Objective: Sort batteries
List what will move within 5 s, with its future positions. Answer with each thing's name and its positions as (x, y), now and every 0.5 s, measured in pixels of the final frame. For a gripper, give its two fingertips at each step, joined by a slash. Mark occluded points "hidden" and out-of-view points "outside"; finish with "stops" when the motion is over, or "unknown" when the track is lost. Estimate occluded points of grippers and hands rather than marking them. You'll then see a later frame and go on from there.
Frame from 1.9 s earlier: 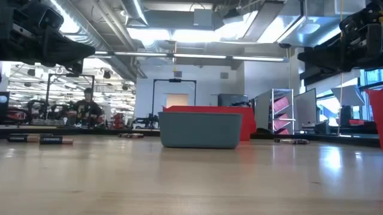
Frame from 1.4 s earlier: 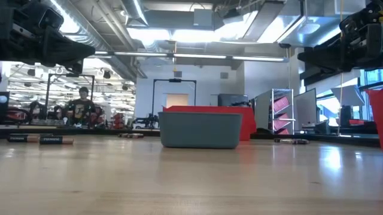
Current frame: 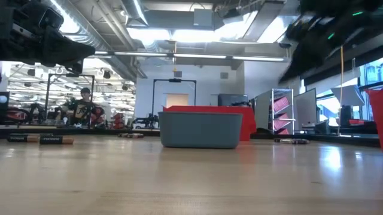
robot's right gripper: (279, 88)/(279, 88) (285, 126)/(286, 127) (285, 134)/(289, 134) (284, 139)/(290, 139) (290, 144)/(295, 144) (291, 145)/(292, 144) (302, 81)/(302, 81) outside outside outside outside

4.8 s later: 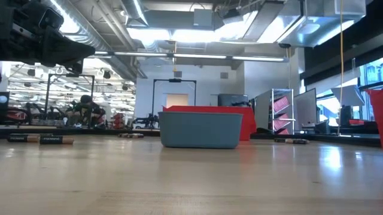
black battery: (300, 142) (300, 142) (300, 142) (300, 142) (300, 142) (300, 142) (300, 142) (301, 143) (290, 122) (225, 66) (202, 90)
robot's right gripper: outside outside outside outside/(378, 28) (286, 112)/(287, 113) (293, 135)/(296, 133) (296, 145)/(299, 143) (298, 145)/(299, 145) (285, 121)/(285, 121) (219, 64)/(219, 64) (197, 115)/(197, 115)

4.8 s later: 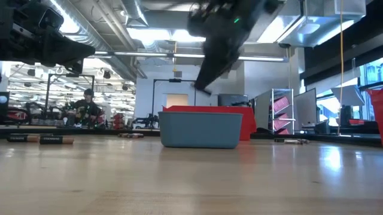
silver and black battery: (293, 142) (293, 142) (293, 142) (293, 142) (293, 142) (293, 142) (293, 142) (284, 142) (244, 101) hidden hidden
robot's right gripper: (197, 91)/(198, 91) (201, 132)/(201, 132) (201, 141)/(202, 141) (208, 81)/(209, 85) (271, 82)/(270, 82) (277, 126)/(282, 126) (288, 143)/(293, 140) (288, 145)/(288, 145) (234, 102)/(234, 102) (213, 73)/(213, 73) (218, 110)/(219, 110)

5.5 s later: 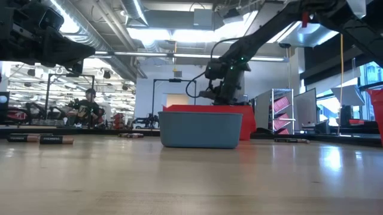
red plastic bin: (209, 122) (208, 123) (207, 123) (200, 121) (193, 119) (192, 122) (192, 122) (192, 122) (192, 122) (192, 120) (191, 117)
robot's right gripper: (218, 126)/(219, 126) (220, 127)/(221, 127) (221, 132)/(222, 132) (209, 113)/(219, 116) (213, 97)/(222, 99) (211, 90)/(218, 91) (207, 78)/(208, 76) (203, 98)/(204, 93) (204, 110)/(204, 103) (207, 112)/(207, 110) (204, 105)/(204, 105)

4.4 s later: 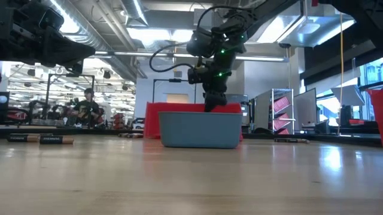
red plastic bin: (193, 121) (189, 116) (199, 119) (203, 121) stops
robot's left gripper: (92, 53)/(92, 53) (92, 53)/(92, 53) (92, 53)/(92, 53) (92, 53)/(92, 53) (92, 53)/(92, 53) (92, 53)/(92, 53) (92, 53)/(92, 53) (93, 51)/(93, 51) (93, 45)/(93, 45) outside outside
robot's right gripper: (207, 114)/(207, 110) (203, 106)/(203, 106) (210, 108)/(210, 108) (211, 112)/(211, 112) (208, 109)/(208, 107) (225, 76)/(225, 75) (280, 107)/(282, 107) (300, 129)/(306, 129) (296, 127)/(305, 125) (302, 134)/(315, 132) (308, 143)/(318, 143)

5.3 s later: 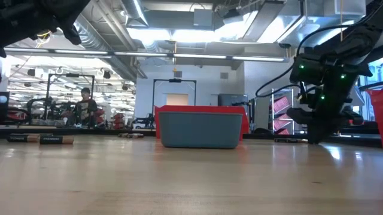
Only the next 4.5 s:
robot's left gripper: outside (94, 9)/(93, 9) (95, 16)/(95, 16) (95, 17)/(95, 16) (95, 17)/(95, 16) (96, 17)/(96, 17) (96, 17)/(96, 17) (96, 17)/(96, 17) (96, 17)/(96, 17) (97, 21)/(97, 21)
robot's right gripper: (314, 146)/(318, 146) (312, 125)/(312, 125) (315, 71)/(316, 71) outside outside outside outside outside outside (269, 48)/(265, 51)

